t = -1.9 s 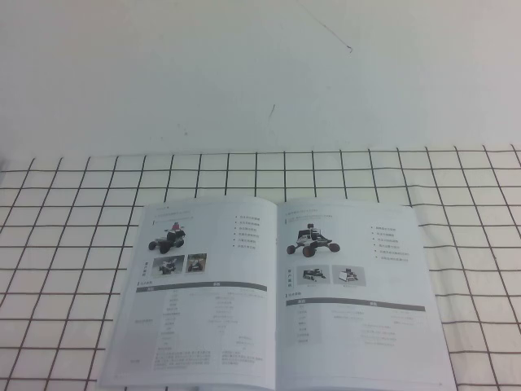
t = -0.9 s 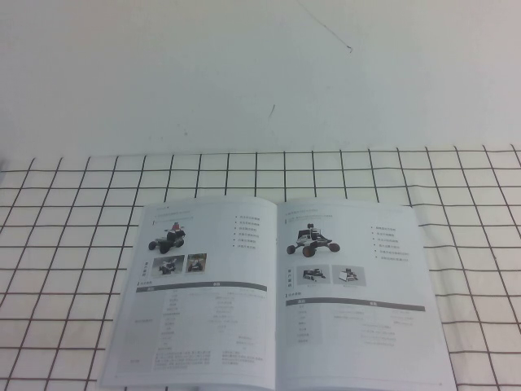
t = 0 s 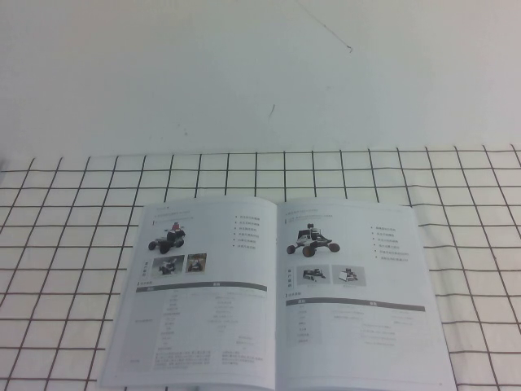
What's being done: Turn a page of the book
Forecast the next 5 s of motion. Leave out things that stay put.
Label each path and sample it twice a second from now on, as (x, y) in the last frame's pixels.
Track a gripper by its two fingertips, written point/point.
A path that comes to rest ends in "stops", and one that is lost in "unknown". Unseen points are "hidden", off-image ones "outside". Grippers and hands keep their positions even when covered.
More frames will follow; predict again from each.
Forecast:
printed book page: (358, 293) (358, 293) (358, 293) (358, 293) (358, 293) (359, 292) (360, 292) (360, 292) (359, 290) (351, 280) (341, 270)
robot's left gripper: outside (121, 288)/(121, 288) (150, 284)/(151, 284) (156, 285)/(156, 285) (173, 305)/(173, 305) (173, 316)/(173, 316) stops
robot's right gripper: outside outside (465, 302)/(465, 302) (415, 306)/(428, 300) (408, 292)/(433, 282) (404, 305)/(434, 302) (399, 301)/(429, 303) (393, 284)/(422, 288) (409, 301)/(440, 303) (384, 293)/(412, 298) (364, 276)/(389, 283)

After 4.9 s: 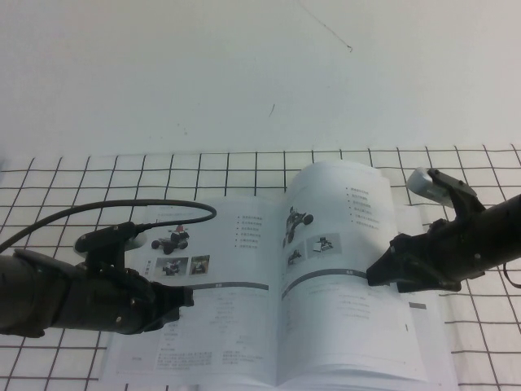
printed book page: (344, 272) (328, 264) (320, 257) (342, 257) (324, 257) (306, 256) (285, 253) (267, 248) (269, 248) (274, 248) (268, 247)
robot's left gripper: (175, 315)/(175, 315) (175, 315)/(176, 315) (175, 315)/(176, 315) (176, 315)/(176, 315) (176, 315)/(176, 315) (178, 314)/(178, 314) (178, 313)/(179, 313) (180, 313)/(181, 313) (181, 313)/(181, 313) (181, 313)/(181, 313) (186, 311)/(186, 311)
robot's right gripper: (370, 278)/(395, 285) (358, 273)/(381, 279) (341, 259)/(360, 267) (331, 252)/(345, 261) (323, 225)/(332, 238) (302, 216)/(308, 226) (278, 230)/(284, 236) (252, 204)/(257, 207) (257, 199)/(262, 200) (280, 188)/(280, 188) (272, 220)/(272, 220)

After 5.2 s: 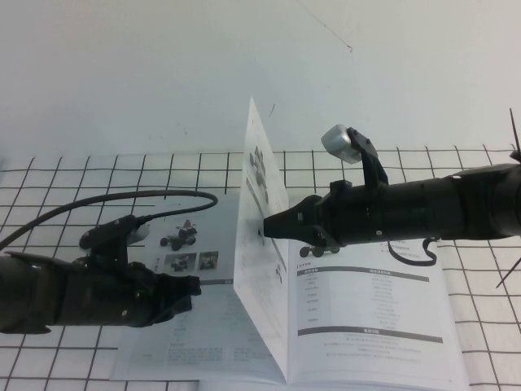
printed book page: (262, 246) (250, 246) (218, 277) (210, 287) stops
robot's left gripper: (188, 303)/(189, 303) (153, 212)/(153, 212) (151, 177)/(151, 177) (172, 187)/(172, 187) (206, 235)/(206, 235) (216, 272)/(216, 272) (188, 205)/(188, 205) (127, 164)/(127, 165) (118, 162)/(118, 162) (134, 178)/(134, 178) (8, 143)/(8, 143)
robot's right gripper: (267, 226)/(267, 226) (263, 232)/(263, 232) (240, 278)/(240, 278) (237, 280)/(237, 280) (297, 234)/(297, 234) outside outside outside outside stops

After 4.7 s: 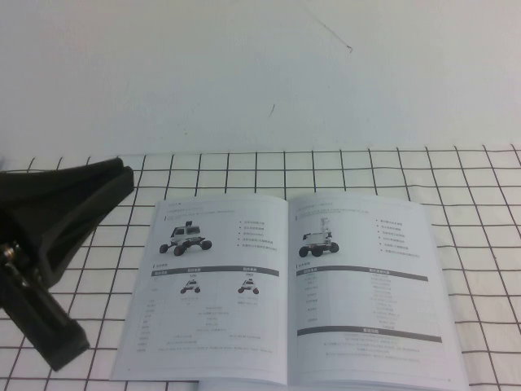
robot's left gripper: (127, 173)/(127, 173) outside outside outside outside outside outside outside stops

